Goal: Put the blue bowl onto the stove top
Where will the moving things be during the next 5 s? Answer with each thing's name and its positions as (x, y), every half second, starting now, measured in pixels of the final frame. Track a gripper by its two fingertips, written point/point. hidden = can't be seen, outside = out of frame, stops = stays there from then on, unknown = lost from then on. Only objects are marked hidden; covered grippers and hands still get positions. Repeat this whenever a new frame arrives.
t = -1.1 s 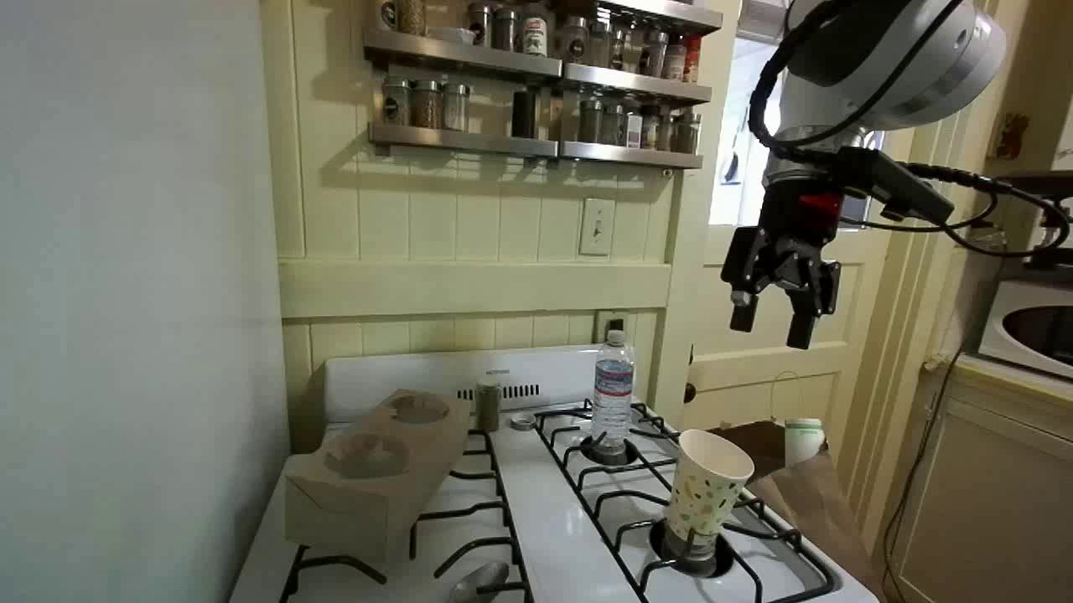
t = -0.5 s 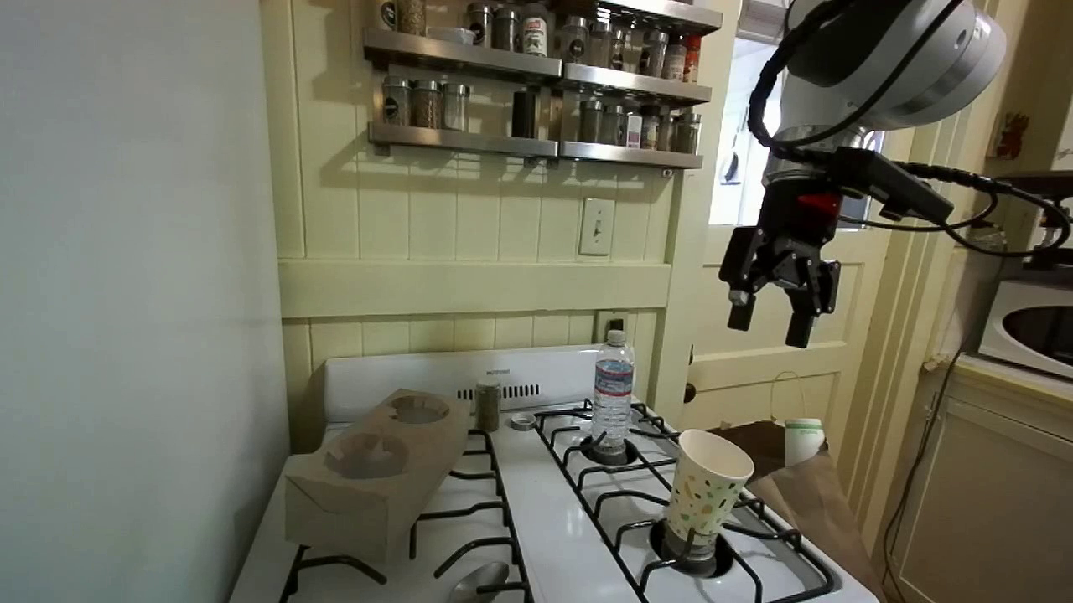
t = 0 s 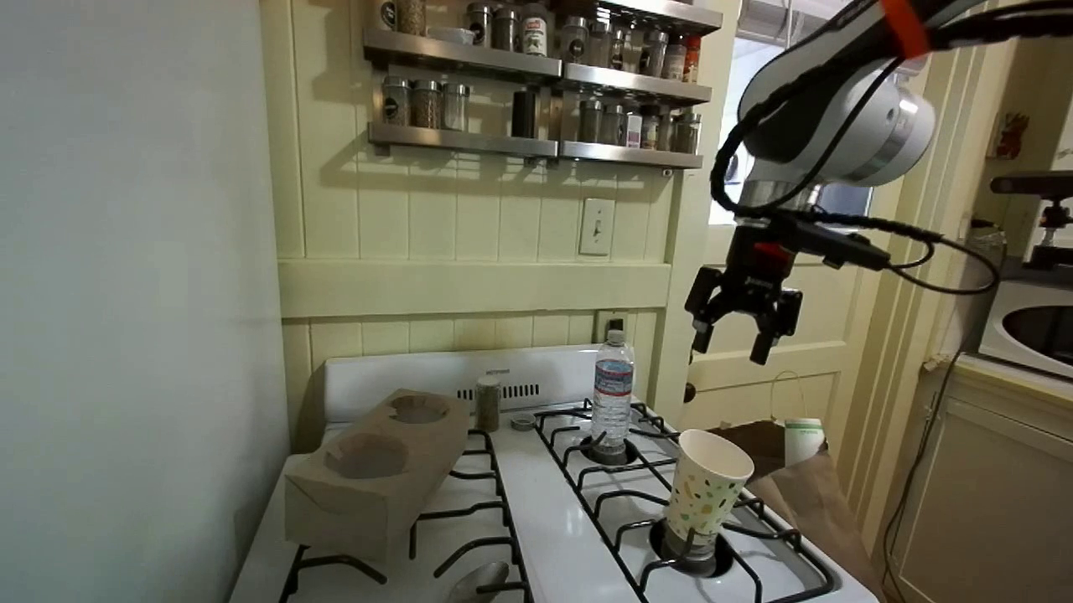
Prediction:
gripper: (754, 364)/(701, 355) (754, 385)/(707, 380) (733, 405)/(687, 401) (731, 410)/(686, 406) (732, 435)/(690, 432) (747, 444)/(705, 441) (734, 452)/(694, 450) (731, 464)/(691, 464) (726, 486)/(693, 487) (723, 507)/(705, 507) (722, 499)/(720, 499)

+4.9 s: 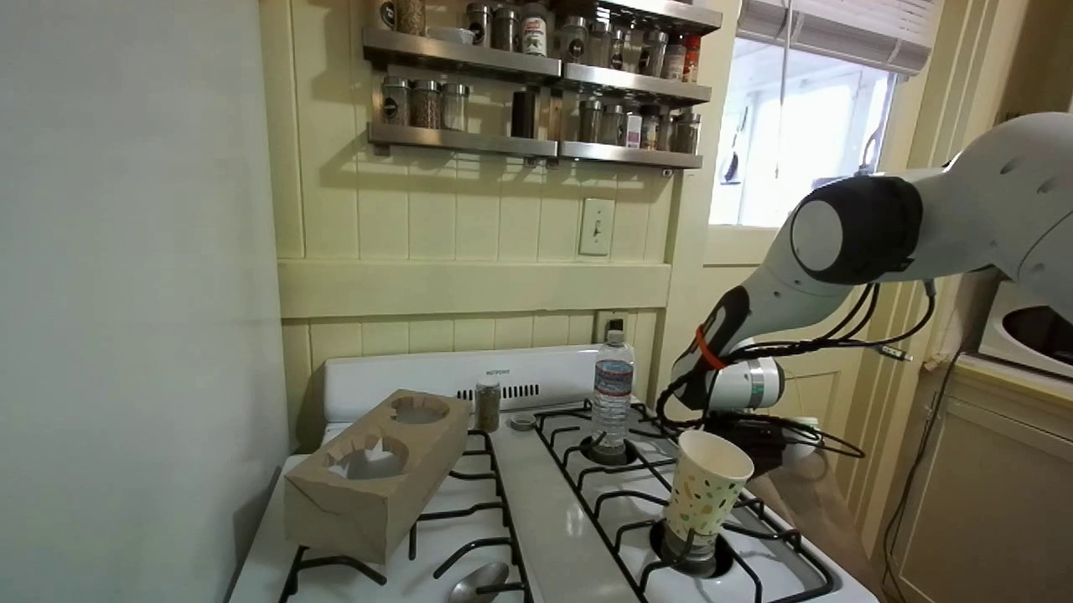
blue bowl: hidden hidden (731, 425) (739, 399) (738, 380) (706, 368) (700, 377) (696, 388) (683, 408) (673, 429) (663, 435)
gripper: (721, 499)/(719, 499) (722, 481)/(720, 481) (757, 433)/(755, 433) (761, 418)/(759, 417) (747, 406)/(745, 404) (706, 397)/(705, 395) (701, 404)/(701, 402) (694, 405)/(694, 405) (690, 415)/(689, 415) (688, 437)/(686, 437) (686, 437)/(684, 437)

